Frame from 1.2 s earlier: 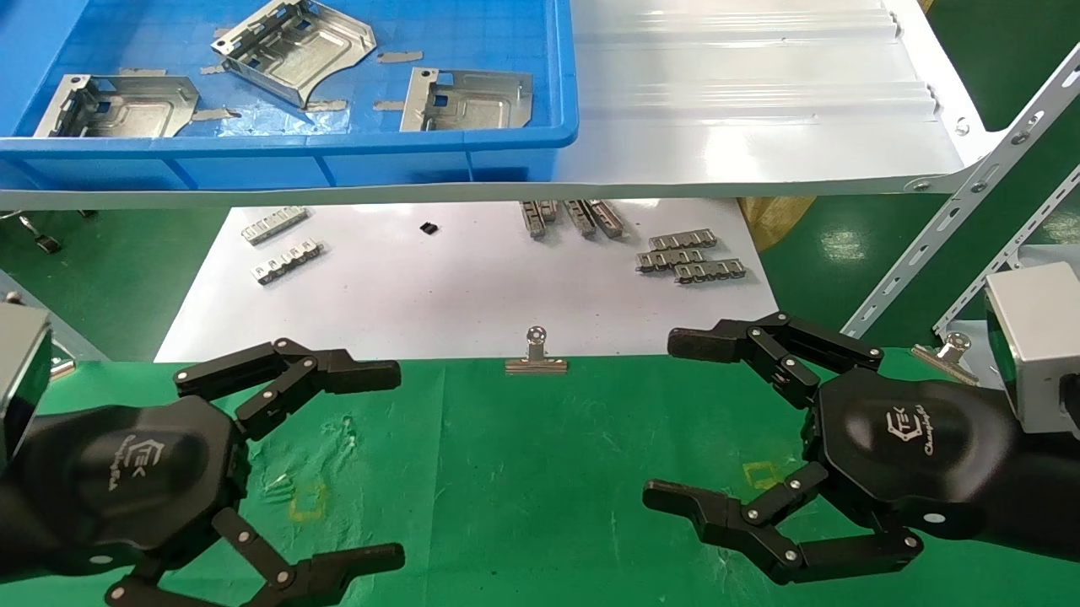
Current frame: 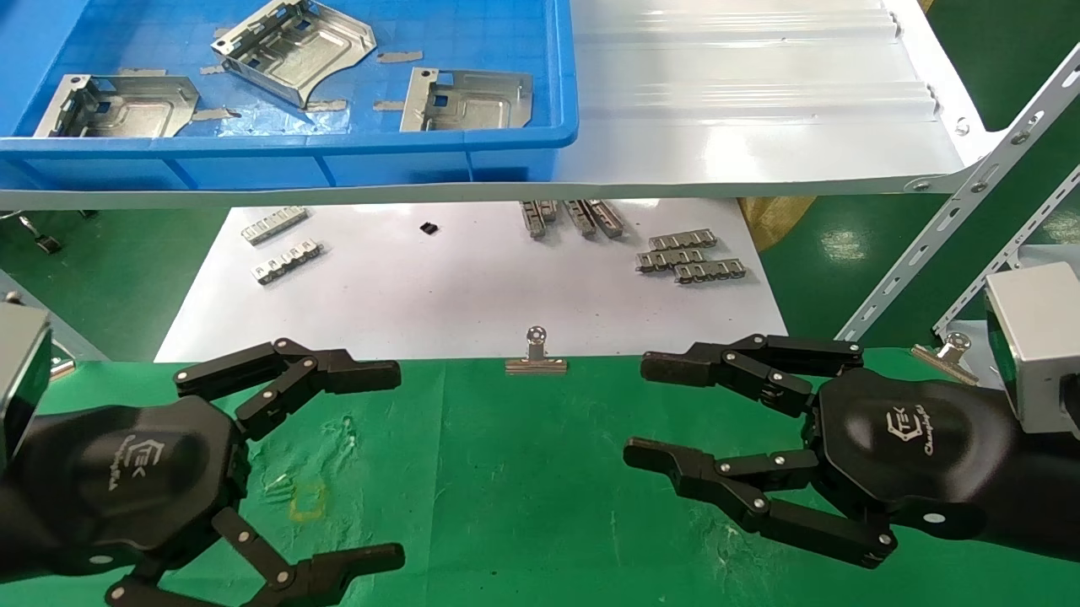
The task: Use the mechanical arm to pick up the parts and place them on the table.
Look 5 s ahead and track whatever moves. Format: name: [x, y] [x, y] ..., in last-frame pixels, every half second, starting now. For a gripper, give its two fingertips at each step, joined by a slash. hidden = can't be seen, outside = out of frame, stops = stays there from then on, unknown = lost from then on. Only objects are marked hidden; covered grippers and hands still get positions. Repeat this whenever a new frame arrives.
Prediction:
stamped metal bracket: [297, 49] [297, 49] [297, 49] [297, 49] [297, 49] [291, 31] [333, 34] [399, 131] [364, 258] [328, 384] [306, 467]
left gripper: [398, 374]/[403, 555] [395, 197]/[380, 285] [377, 50]/[350, 63] [313, 23]/[303, 37] [280, 9]/[291, 35] [261, 13]/[263, 22] [303, 13]/[305, 24] [383, 81]/[385, 102] [359, 204]/[353, 225] [334, 327]/[320, 349] [318, 410]/[299, 431]
right gripper: [641, 366]/[624, 452] [635, 383]/[626, 429] [629, 396]/[628, 411] [629, 396]/[628, 411] [629, 396]/[628, 411] [629, 396]/[628, 411] [631, 392]/[626, 417] [638, 380]/[627, 434] [649, 366]/[633, 457] [661, 351]/[639, 480] [668, 342]/[643, 494]

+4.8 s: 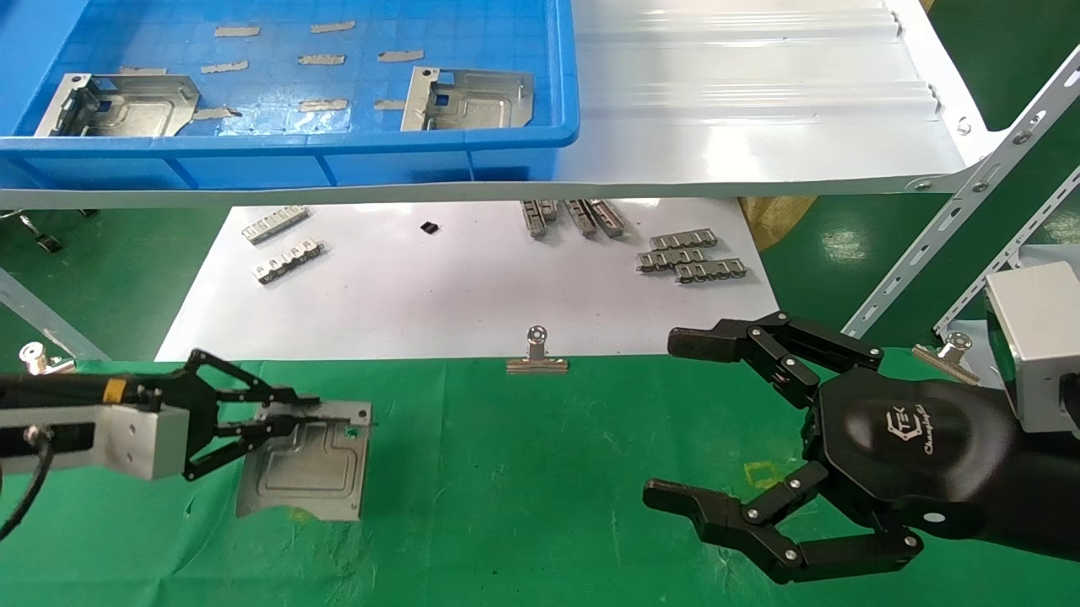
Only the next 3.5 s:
left gripper: [319, 401]/[300, 423] [318, 422]/[296, 443] [322, 407]/[320, 441] [306, 348]/[329, 408] [303, 336]/[333, 415] [333, 320]/[359, 415] [358, 320]/[379, 435] [386, 354]/[397, 512]

